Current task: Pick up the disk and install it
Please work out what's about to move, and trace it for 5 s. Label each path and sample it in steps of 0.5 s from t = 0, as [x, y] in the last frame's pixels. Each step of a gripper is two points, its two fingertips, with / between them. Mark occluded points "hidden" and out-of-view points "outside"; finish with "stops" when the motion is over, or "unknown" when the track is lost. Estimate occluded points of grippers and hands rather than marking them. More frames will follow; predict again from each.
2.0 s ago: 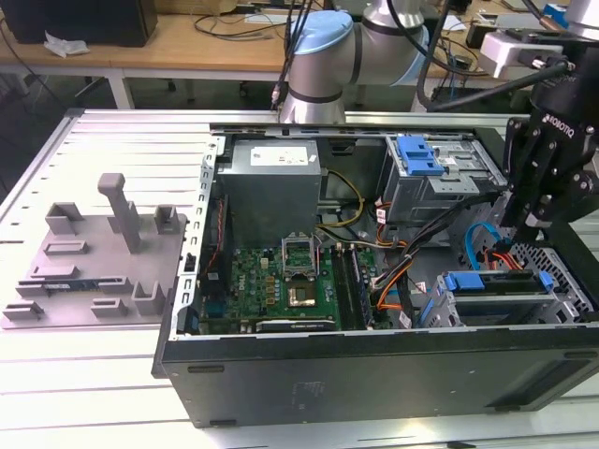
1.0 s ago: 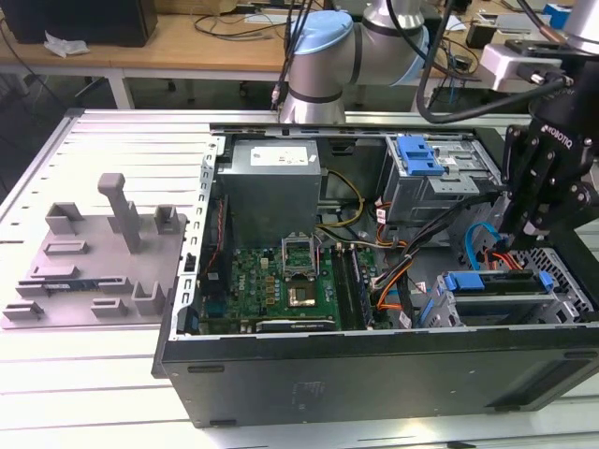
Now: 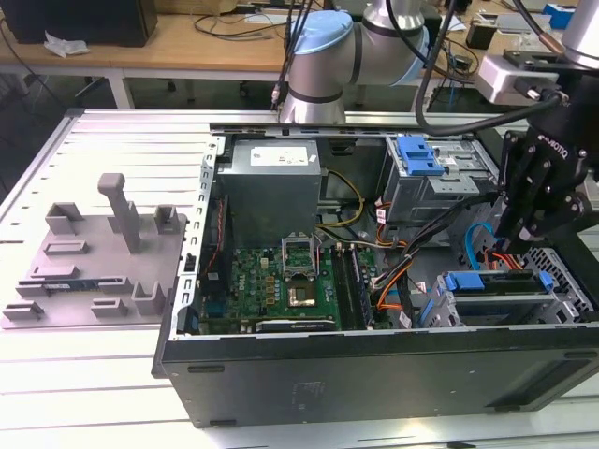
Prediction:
gripper: [507, 234]/[516, 249] [507, 236]/[514, 248] [507, 238]/[512, 247] [509, 242]/[511, 246] [509, 244]/[512, 248] [507, 243]/[510, 248] [502, 243]/[504, 248] [501, 243]/[503, 248] [505, 250]/[507, 255] [512, 253]/[514, 258] [512, 253]/[515, 258]

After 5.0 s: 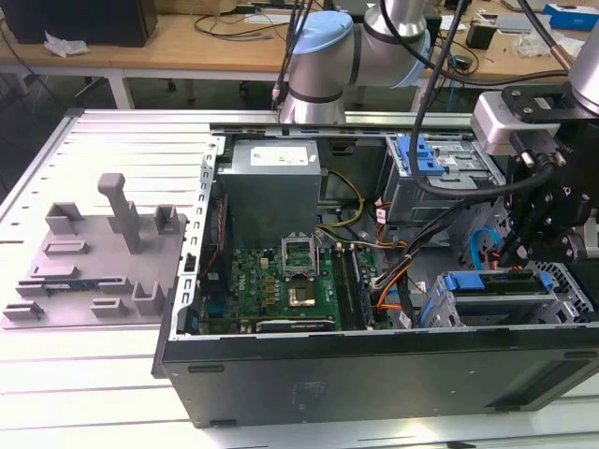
gripper: [512, 253]/[515, 258] [513, 253]/[516, 259] [513, 255]/[515, 260] [511, 258]/[513, 263] [511, 259]/[513, 264] [512, 260]/[514, 265] [512, 262]/[514, 266] [511, 263]/[513, 268] [510, 265]/[512, 270] stops

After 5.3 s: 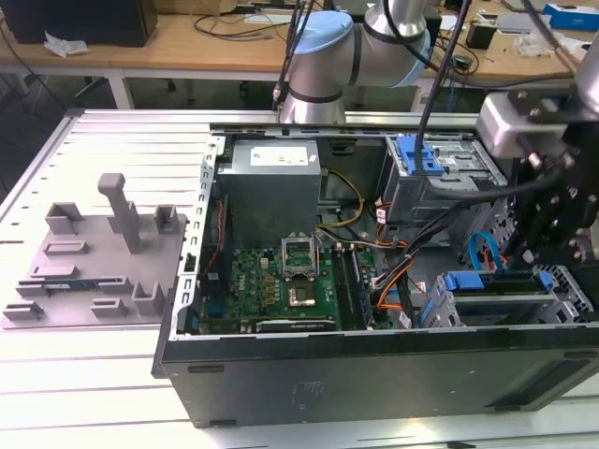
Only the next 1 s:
gripper: [520, 248]/[526, 259] [529, 241]/[533, 248] [531, 244]/[531, 245]

